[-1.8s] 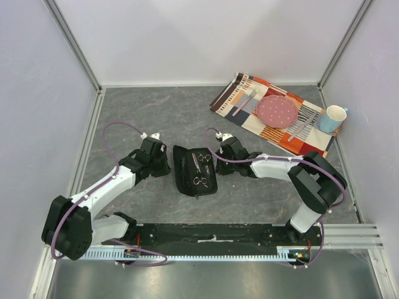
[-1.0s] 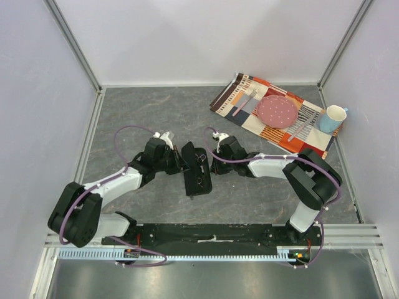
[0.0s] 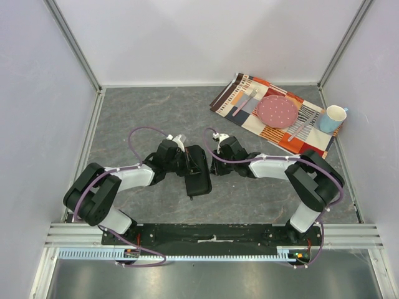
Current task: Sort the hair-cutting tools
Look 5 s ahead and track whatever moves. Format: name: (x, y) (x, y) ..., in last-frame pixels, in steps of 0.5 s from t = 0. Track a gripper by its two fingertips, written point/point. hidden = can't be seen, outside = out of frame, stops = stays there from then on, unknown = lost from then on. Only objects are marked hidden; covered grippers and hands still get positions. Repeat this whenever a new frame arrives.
black zippered tool case: (198, 171) (197, 170) (197, 170) (196, 170) (194, 169) (192, 168) (194, 160) (194, 159) (197, 160) (199, 161) (199, 163)
robot's left gripper: (201, 171)/(201, 171) (200, 169)/(200, 169) (195, 170)/(195, 170) (192, 171)/(192, 171) (191, 171)/(191, 171) (186, 169)/(188, 169) (178, 177)/(190, 174) (184, 173)/(194, 171) (186, 173)/(194, 170) (191, 175)/(195, 170) (192, 173)/(196, 167)
robot's right gripper: (210, 172)/(213, 171) (211, 172)/(217, 171) (203, 172)/(209, 171) (197, 175)/(203, 173) (194, 179)/(197, 179) (195, 176)/(195, 176) (201, 168)/(201, 168) stops

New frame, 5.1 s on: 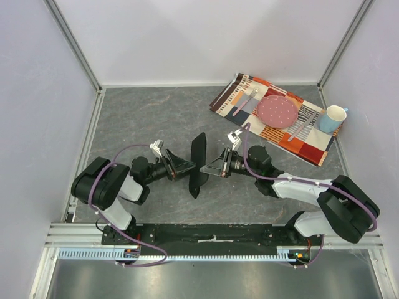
black zippered tool case: (198, 165) (193, 167) (187, 169) (185, 168) (185, 166) (185, 166) (185, 167) (184, 167) stops
robot's left gripper: (193, 171)/(196, 165) (190, 159)/(192, 157) (189, 163)/(191, 160) (188, 161)/(190, 160) (187, 155)/(189, 155) (186, 154)/(189, 155) (187, 156)/(189, 158) stops
robot's right gripper: (200, 171)/(200, 171) (192, 174)/(192, 174) (189, 181)/(189, 181) (189, 183)/(189, 183) (193, 183)/(194, 180) (205, 173)/(209, 170) (203, 169)/(206, 166) (200, 168)/(201, 165) (200, 170)/(202, 166) (200, 170)/(201, 166) (193, 173)/(193, 173)

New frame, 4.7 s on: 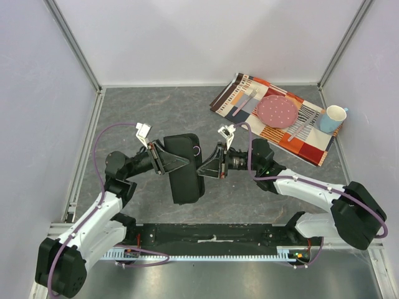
black zippered tool case: (185, 169) (180, 170) (179, 170) (179, 169) (180, 169) (181, 168) (179, 160) (176, 153) (172, 153) stops
robot's left gripper: (189, 158)/(189, 160) (190, 157)/(189, 163) (191, 157)/(191, 162) (191, 157)/(191, 160) (194, 159)/(194, 162) (192, 156)/(194, 158) (188, 142)/(193, 139) (176, 140)/(185, 134) (171, 141)/(181, 135) (169, 141)/(179, 135) (169, 138)/(179, 132)
robot's right gripper: (194, 173)/(195, 172) (189, 175)/(189, 175) (185, 174)/(185, 174) (185, 175)/(185, 175) (187, 177)/(188, 174) (202, 167)/(206, 161) (204, 178)/(209, 173) (189, 192)/(195, 187) (175, 192)/(182, 187) (167, 194)/(175, 187) (167, 190)/(175, 185)

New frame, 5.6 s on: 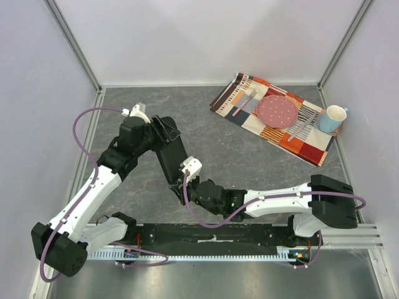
black zippered tool case: (171, 150) (171, 151) (175, 153) (179, 158) (178, 170) (178, 174) (178, 171) (177, 171) (177, 173) (180, 173) (183, 173)
robot's left gripper: (170, 138)/(179, 132) (170, 138)/(179, 132) (175, 141)/(184, 136) (187, 147)/(194, 145) (190, 159)/(194, 162) (190, 165)/(193, 169) (193, 160)/(193, 165) (192, 161)/(190, 167) (190, 162)/(186, 170) (189, 163)/(184, 174) (187, 167)/(181, 182)
robot's right gripper: (169, 186)/(169, 186) (175, 187)/(175, 187) (186, 190)/(186, 190) (199, 188)/(199, 188) (210, 179)/(210, 179) (206, 181)/(215, 170) (199, 183)/(210, 170) (180, 192)/(190, 178) (179, 186)/(179, 186) (184, 187)/(184, 187) (190, 188)/(190, 187)

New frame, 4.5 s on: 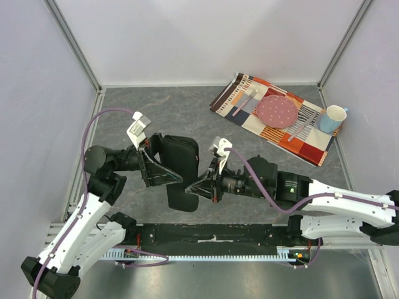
black zippered tool case: (181, 173) (182, 174) (177, 174) (178, 167) (180, 162) (171, 151) (167, 153) (164, 154) (164, 154) (164, 157) (168, 165)
robot's left gripper: (189, 164)/(183, 177) (187, 168)/(182, 180) (188, 171)/(185, 177) (188, 160)/(188, 164) (188, 156)/(190, 157) (175, 147)/(181, 147) (169, 152)/(175, 152) (168, 150)/(175, 150) (168, 150)/(175, 151) (168, 152)/(175, 153) (173, 163)/(179, 165)
robot's right gripper: (187, 187)/(187, 187) (188, 189)/(188, 189) (182, 192)/(182, 192) (189, 187)/(197, 172) (205, 191)/(213, 175) (196, 204)/(202, 189) (175, 198)/(181, 183) (166, 198)/(169, 187) (164, 194)/(167, 185) (165, 188)/(165, 188) (175, 183)/(175, 183)

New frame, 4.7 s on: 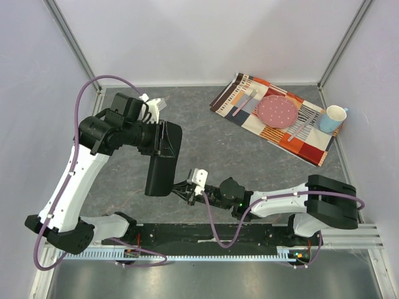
black zippered tool case: (164, 159) (171, 171) (178, 184) (183, 194) (189, 202) (197, 207) (203, 205) (210, 188) (217, 172) (218, 169) (218, 169)
robot's left gripper: (169, 154)/(175, 155) (176, 171)/(182, 172) (185, 179)/(190, 181) (194, 189)/(198, 193) (200, 202)/(203, 206) (205, 210)/(207, 215) (209, 211)/(211, 215) (210, 188)/(213, 190) (225, 167)/(229, 167) (219, 167)/(225, 165) (207, 156)/(223, 153)
robot's right gripper: (166, 187)/(166, 187) (184, 174)/(184, 174) (200, 162)/(200, 162) (213, 164)/(213, 164) (217, 173)/(217, 173) (211, 175)/(211, 175) (211, 176)/(211, 174) (235, 160)/(248, 150) (232, 168)/(255, 161) (230, 177)/(253, 170) (230, 172)/(253, 166)

